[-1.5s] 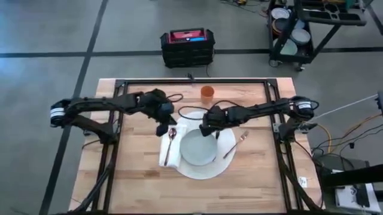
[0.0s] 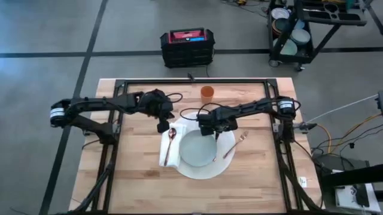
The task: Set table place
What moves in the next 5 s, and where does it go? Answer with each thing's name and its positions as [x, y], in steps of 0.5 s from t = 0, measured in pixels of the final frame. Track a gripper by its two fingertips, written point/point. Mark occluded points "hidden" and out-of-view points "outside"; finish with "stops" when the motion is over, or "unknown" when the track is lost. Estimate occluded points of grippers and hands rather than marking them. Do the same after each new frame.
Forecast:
right gripper: [218, 134]/[214, 133] [218, 134]/[215, 134] [218, 134]/[215, 134] [217, 135]/[214, 135] [220, 137]/[216, 136] [227, 141]/[223, 139] [238, 141]/[233, 138] [244, 140]/[239, 136] stops

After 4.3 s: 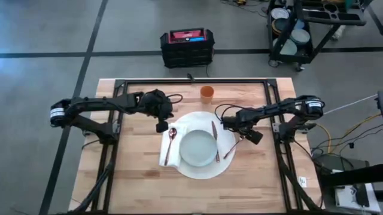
copper fork: [236, 145] [237, 144] [238, 144] [233, 143] [228, 146] [225, 148] stops
right gripper: [243, 140]/[240, 137] [243, 139]/[240, 137] [242, 137]/[240, 136] [236, 135]/[233, 135] [228, 137]/[225, 137] [224, 139]/[221, 139] [225, 121]/[221, 120] [220, 96]/[216, 92] [215, 93]/[209, 91] [214, 92]/[210, 91] [215, 95]/[213, 94]

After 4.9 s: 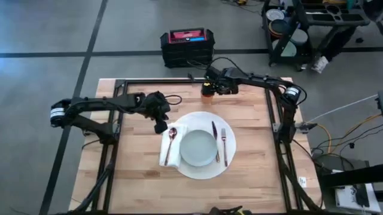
orange cup: [206, 94] [217, 97] [226, 102] [235, 111] [235, 114] stops
left gripper: [168, 119]/[169, 118] [167, 119]/[169, 117] [167, 118]/[168, 116] [166, 118]/[168, 116] [166, 118]/[168, 116] [166, 118]/[168, 116] [166, 118]/[168, 116] [166, 118]/[168, 116] [170, 115]/[172, 113] [181, 107]/[183, 105] [187, 115]/[189, 111]
right gripper: [213, 94]/[211, 94] [223, 97]/[221, 97] [233, 102]/[230, 102] [242, 110]/[239, 110] [242, 114]/[239, 113] [241, 115]/[238, 115] [243, 115]/[238, 114] [244, 111]/[239, 110] [252, 98]/[248, 95] [266, 86]/[264, 80] [267, 86]/[265, 81]

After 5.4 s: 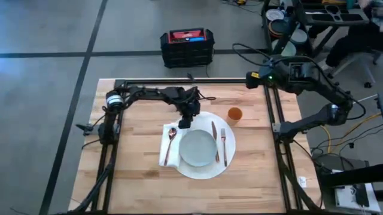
left gripper: [191, 121]/[194, 116] [192, 122]/[194, 117] [191, 123]/[193, 120] [189, 122]/[191, 119] [189, 119]/[192, 116] [190, 117]/[191, 115] [176, 116]/[177, 113] [168, 127]/[169, 125] [165, 132]/[165, 130] [157, 126]/[157, 125] [145, 113]/[144, 111]
right gripper: [268, 87]/[266, 82] [268, 89]/[266, 83] [267, 90]/[265, 84] [267, 91]/[264, 85] [266, 91]/[264, 85] [260, 93]/[258, 87] [244, 98]/[242, 93] [260, 109]/[259, 106] [265, 109]/[265, 106] [269, 97]/[270, 94] [265, 102]/[267, 99]

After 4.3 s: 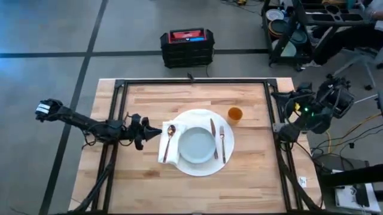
left gripper: [162, 132]/[162, 130] [150, 118]/[149, 116] [138, 105]/[136, 102] [143, 109]/[142, 107] [148, 114]/[147, 112] [151, 116]/[151, 114] [150, 111]/[150, 109] stops
right gripper: [271, 96]/[272, 93] [267, 100]/[268, 97] [262, 105]/[264, 102] [263, 104]/[266, 102] [263, 105]/[265, 103] [262, 106]/[264, 103] [262, 104]/[265, 102] [267, 98]/[270, 97] [274, 91]/[277, 91] [278, 91]/[281, 91] [281, 92]/[284, 92]

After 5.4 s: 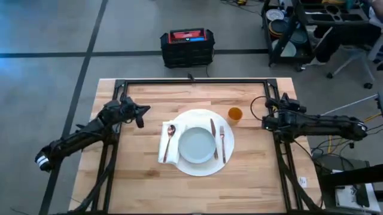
left gripper: [150, 108]/[150, 106] [152, 112]/[151, 109] [152, 111]/[151, 109] [154, 123]/[154, 121] [154, 131]/[155, 129] [152, 126]/[152, 124] [153, 129]/[153, 127] [157, 132]/[157, 130] [158, 127]/[158, 126] [157, 124]/[157, 122] [156, 125]/[156, 122]

